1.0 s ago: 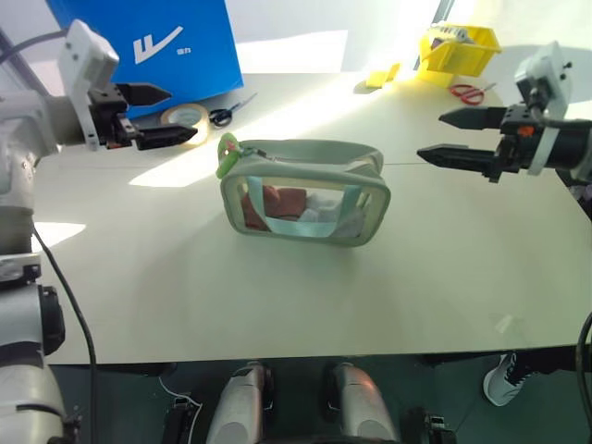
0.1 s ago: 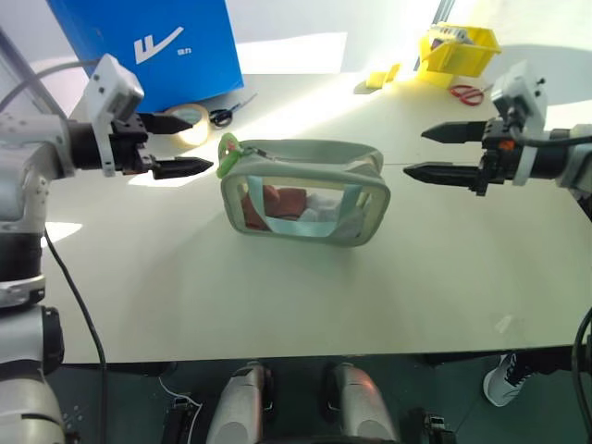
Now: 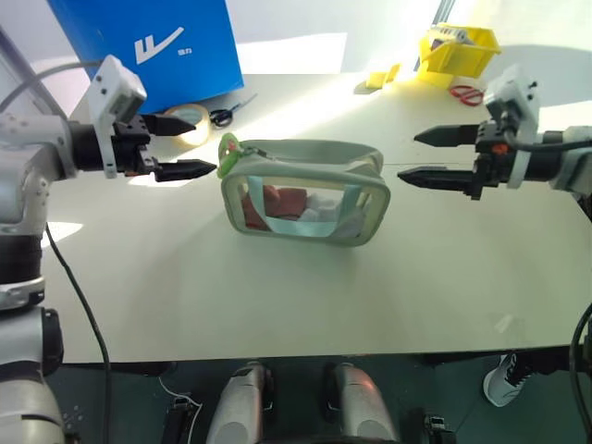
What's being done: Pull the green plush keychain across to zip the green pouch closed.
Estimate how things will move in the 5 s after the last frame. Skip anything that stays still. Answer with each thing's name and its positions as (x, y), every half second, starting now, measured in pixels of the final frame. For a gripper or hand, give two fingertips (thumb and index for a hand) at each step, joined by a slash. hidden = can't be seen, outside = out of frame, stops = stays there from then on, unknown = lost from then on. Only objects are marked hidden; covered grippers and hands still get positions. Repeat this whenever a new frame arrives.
green plush keychain: (228, 154) (228, 154) (230, 156) (229, 153) (228, 149) (245, 125) (270, 133) (268, 139) (267, 142) (265, 148) (265, 148)
left gripper: (197, 128)/(217, 166) (187, 118)/(208, 158) (199, 145)/(223, 174) (216, 151)/(230, 167) (233, 157)/(238, 161) (251, 132)/(255, 136) (256, 135)/(275, 164) (233, 141)/(247, 172) (239, 171)/(249, 191) (236, 181)/(244, 191) (236, 182)/(244, 191)
right gripper: (413, 138)/(397, 175) (358, 173)/(352, 206) (352, 183)/(344, 196) (351, 183)/(343, 196) (351, 182)/(342, 196) (351, 182)/(342, 195) (350, 181)/(341, 194) (350, 181)/(342, 194) (348, 179)/(340, 197) (341, 175)/(334, 203) (329, 80)/(319, 104)

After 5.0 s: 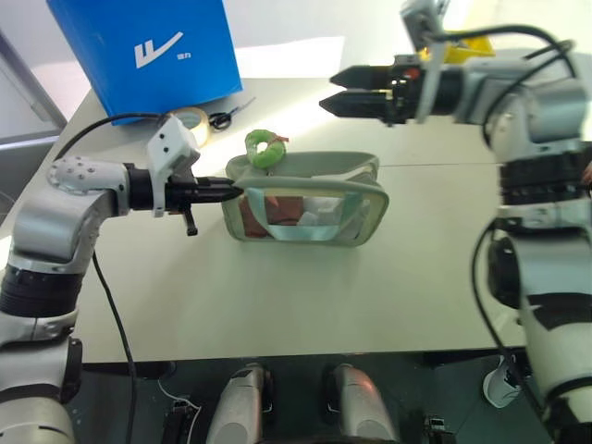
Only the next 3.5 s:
green plush keychain: (265, 148) (266, 149) (278, 142) (294, 130) hidden hidden hidden hidden
right gripper: (329, 80)/(319, 104) (265, 133)/(264, 136) (270, 131)/(267, 134) (303, 135)/(302, 139) (331, 163)/(329, 168) (359, 192)/(357, 198) (359, 198)/(356, 203) (364, 195)/(360, 205)
human hand: outside (582, 187)/(587, 197) (583, 188)/(589, 199) (585, 191)/(589, 202) outside outside (562, 181)/(567, 191) (561, 185)/(568, 196)

